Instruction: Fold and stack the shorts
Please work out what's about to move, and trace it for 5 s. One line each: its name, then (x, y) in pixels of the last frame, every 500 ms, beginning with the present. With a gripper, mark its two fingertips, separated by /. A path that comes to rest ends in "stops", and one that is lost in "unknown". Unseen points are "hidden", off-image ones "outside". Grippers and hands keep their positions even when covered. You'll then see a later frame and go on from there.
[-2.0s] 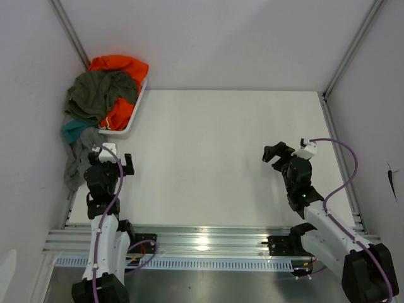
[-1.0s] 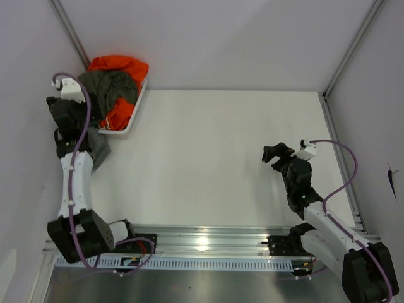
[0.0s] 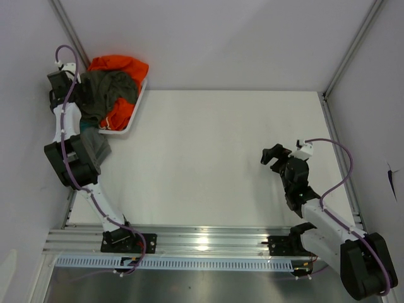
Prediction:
olive green drawstring shorts: (101, 95) (101, 95) (101, 95) (101, 95) (103, 94) (118, 91) (206, 77) (209, 138) (184, 153) (181, 157) (178, 158)
robot's left gripper: (69, 99)/(90, 98) (75, 101)/(94, 100) (72, 100)/(92, 99) (72, 99)/(86, 98) (80, 97)/(80, 97) (92, 69)/(92, 69) (166, 16)/(166, 16) (180, 73)/(180, 73) (182, 119)/(182, 119) (176, 127)/(176, 127) (166, 131)/(166, 131)
robot's right gripper: (265, 150)/(282, 156) (264, 150)/(282, 156) (263, 151)/(281, 158) (262, 152)/(279, 158) (261, 152)/(278, 159) (260, 152)/(278, 159) (260, 151)/(278, 157) (271, 143)/(290, 147) (252, 155)/(269, 155) (215, 168)/(228, 159) (195, 156)/(205, 142)

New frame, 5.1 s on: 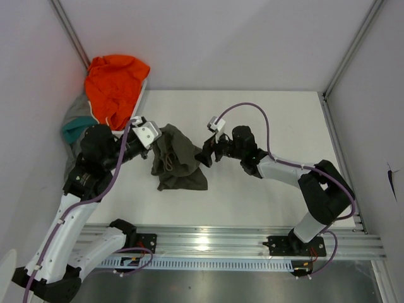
olive green drawstring shorts: (177, 158) (172, 159) (172, 165) (174, 153) (174, 155) (173, 156) (170, 155) (170, 155) (171, 154) (179, 148) (187, 141)
robot's left gripper: (165, 130)/(165, 130) (152, 121)/(152, 121) (148, 119)/(148, 119) (141, 90)/(141, 90) (138, 114)/(138, 114) (129, 119)/(129, 119) (124, 117)/(124, 117) (125, 118)/(125, 118) (126, 118)/(126, 118) (123, 89)/(123, 89) (123, 71)/(123, 71)
robot's right gripper: (194, 157)/(203, 143) (188, 156)/(196, 142) (184, 149)/(184, 149) (206, 130)/(206, 130) (187, 183)/(187, 183) (182, 207)/(190, 194) (193, 208)/(200, 194) (192, 207)/(197, 195) (191, 199)/(191, 199) (225, 129)/(225, 129) (247, 90)/(247, 90)

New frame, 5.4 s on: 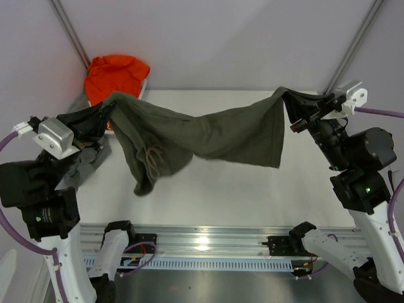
olive green drawstring shorts: (193, 136) (188, 109) (200, 67) (210, 116) (215, 149) (216, 147) (215, 142) (208, 138) (202, 139) (200, 141) (200, 143)
robot's left gripper: (114, 95)/(114, 95) (136, 52)/(136, 52) (153, 62)/(153, 62) (187, 152)/(187, 152) (198, 184)/(198, 184) (203, 188)/(203, 188) (203, 184)/(203, 184) (193, 173)/(193, 173) (188, 171)/(188, 171) (180, 170)/(180, 170) (173, 168)/(173, 168)
robot's right gripper: (280, 87)/(280, 87) (272, 73)/(272, 73) (276, 60)/(276, 60) (284, 132)/(284, 132) (301, 135)/(301, 135) (289, 112)/(289, 112) (262, 90)/(262, 90) (236, 76)/(236, 76) (216, 77)/(216, 77) (212, 84)/(212, 84) (211, 86)/(213, 85)

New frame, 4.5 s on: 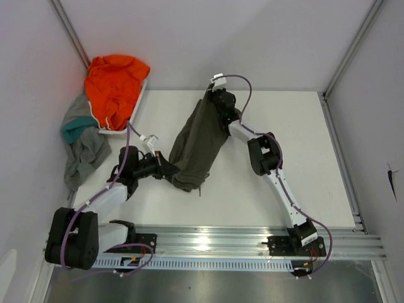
robot's left gripper: (180, 169)/(180, 169) (172, 168)/(173, 168) (162, 167)/(172, 162) (153, 160)/(165, 156) (156, 169)/(167, 163) (168, 177)/(180, 171) (176, 175)/(177, 174) (177, 175)/(178, 175) (174, 168)/(175, 167) (166, 136)/(167, 136) (164, 127)/(165, 127)
robot's right gripper: (212, 84)/(212, 84) (211, 86)/(214, 85) (207, 83)/(221, 78) (217, 80)/(232, 80) (218, 111)/(233, 113) (224, 116)/(238, 121) (223, 118)/(235, 123) (223, 107)/(232, 111) (229, 115)/(233, 117) (246, 131)/(250, 132) (252, 163)/(256, 164)

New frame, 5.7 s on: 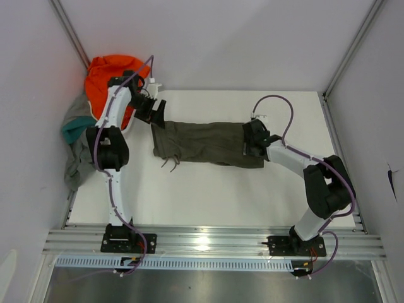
robot's left gripper: (151, 124)/(164, 128) (147, 149)/(163, 149) (156, 152)/(170, 151) (161, 153)/(171, 151) (166, 150)/(167, 150) (163, 148)/(163, 148) (149, 147)/(149, 147) (140, 150)/(155, 150) (140, 141)/(156, 139) (146, 143)/(160, 139) (149, 150)/(163, 145)
robot's right gripper: (249, 151)/(260, 151) (230, 143)/(241, 143) (231, 142)/(242, 142) (240, 138)/(250, 139) (250, 143)/(260, 145) (249, 143)/(258, 145) (250, 141)/(258, 143) (250, 141)/(258, 143) (243, 142)/(253, 144) (219, 137)/(229, 137) (213, 141)/(223, 141)

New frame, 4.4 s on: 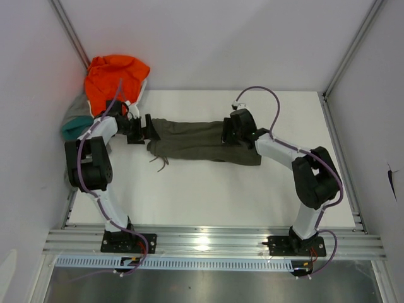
olive green drawstring shorts: (205, 141) (205, 141) (206, 141) (206, 141) (206, 140) (197, 139) (183, 137) (173, 142) (173, 145) stops
robot's left gripper: (145, 143)/(159, 139) (149, 150)/(163, 145) (155, 150)/(164, 147) (161, 144)/(161, 144) (159, 143)/(159, 143) (155, 141)/(155, 141) (147, 129)/(147, 129) (144, 134)/(144, 134) (128, 154)/(128, 154) (127, 156)/(129, 155) (119, 158)/(135, 152)
robot's right gripper: (222, 138)/(232, 138) (213, 141)/(223, 141) (213, 142)/(222, 142) (212, 141)/(222, 141) (204, 139)/(213, 138) (200, 135)/(200, 135) (180, 141)/(180, 141) (164, 149)/(164, 149) (168, 147)/(168, 147) (185, 146)/(186, 146) (192, 148)/(192, 148)

